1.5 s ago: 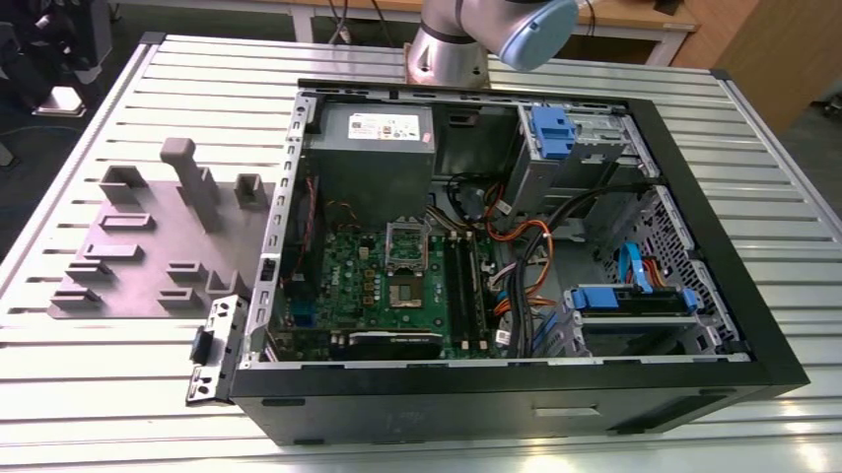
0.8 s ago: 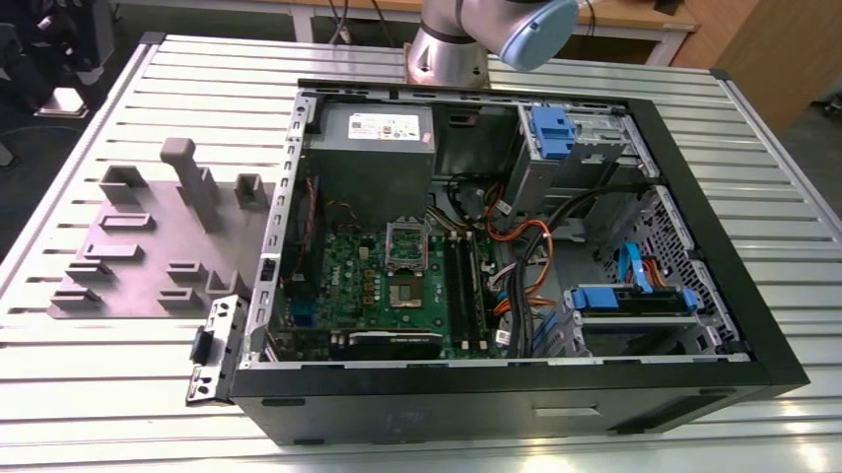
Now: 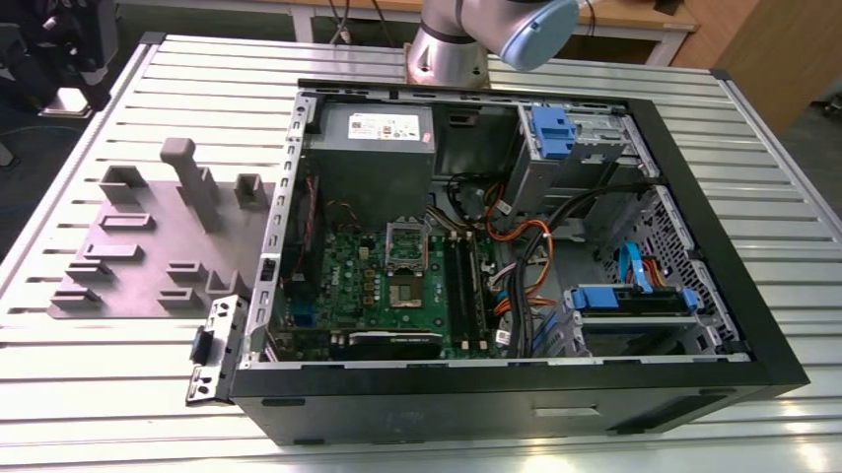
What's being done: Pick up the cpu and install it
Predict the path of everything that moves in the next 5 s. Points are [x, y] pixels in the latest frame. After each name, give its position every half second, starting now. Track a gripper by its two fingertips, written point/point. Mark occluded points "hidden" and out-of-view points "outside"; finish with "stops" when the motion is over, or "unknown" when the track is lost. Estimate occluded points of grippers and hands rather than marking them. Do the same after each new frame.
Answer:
square silver CPU: [70, 101] [72, 101] [74, 101] [77, 101] [79, 101] [82, 101] [84, 102] [86, 102] stops
gripper: [104, 115]/[58, 114] [106, 115]/[60, 114] [108, 115]/[63, 114] [111, 116]/[66, 114] [113, 116]/[68, 114] [116, 116]/[70, 114] [118, 116]/[72, 114] [120, 116]/[74, 114] stops

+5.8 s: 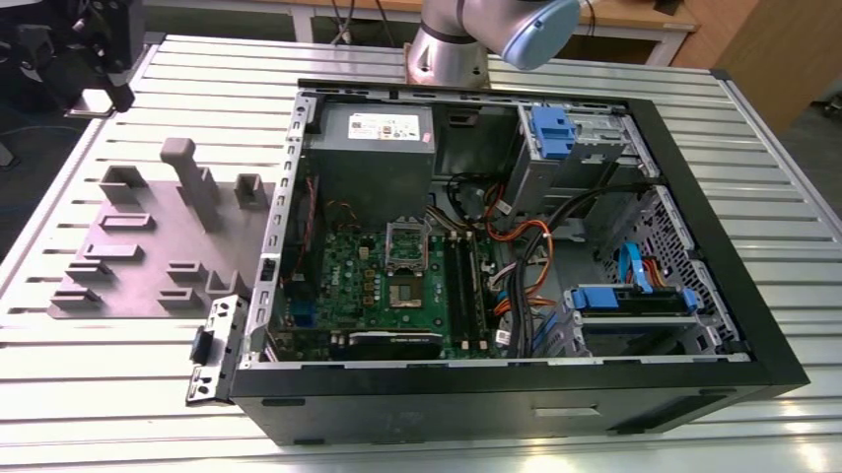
square silver CPU: [95, 102] [96, 102] [98, 102] [99, 102] [101, 102] [103, 102] [105, 102] [106, 102] stops
gripper: [127, 116]/[82, 114] [129, 116]/[84, 114] [131, 116]/[86, 114] [132, 116]/[88, 114] [134, 116]/[89, 114] [136, 116]/[91, 114] [138, 116]/[93, 114] [139, 116]/[95, 114] stops

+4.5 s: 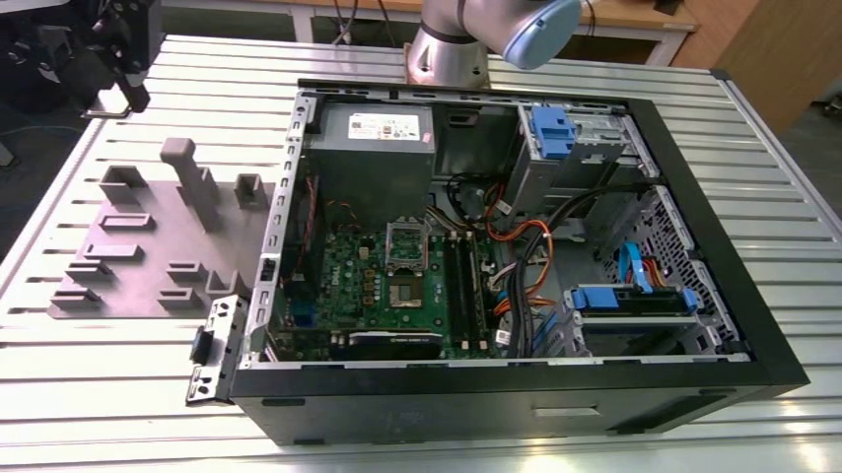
square silver CPU: [111, 102] [112, 102] [114, 102] [116, 102] [117, 103] [119, 103] [121, 104] [122, 104] stops
gripper: [143, 116]/[98, 114] [145, 116]/[100, 114] [146, 116]/[102, 114] [148, 116]/[103, 115] [150, 116]/[105, 115] [151, 116]/[106, 115] [152, 116]/[107, 115] [153, 116]/[108, 115] [155, 116]/[110, 115] stops

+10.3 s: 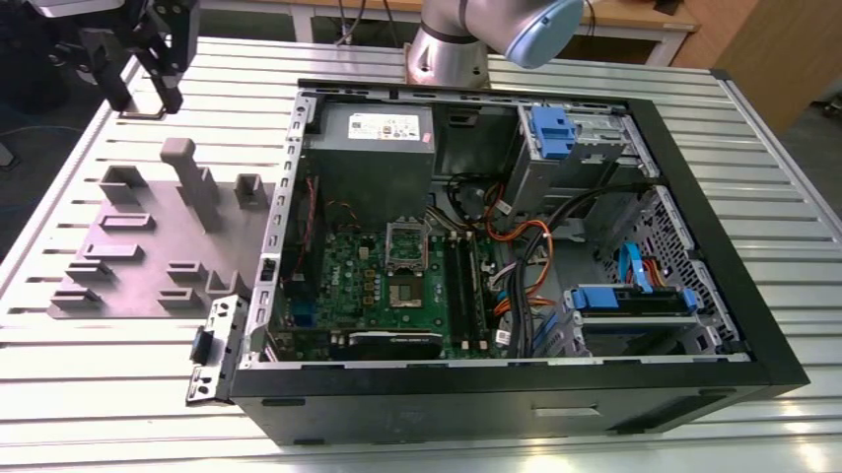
gripper: [176, 117]/[131, 115] [178, 117]/[133, 115] [180, 117]/[136, 115] [183, 117]/[138, 115] [185, 117]/[141, 115] [186, 117]/[142, 115] stops

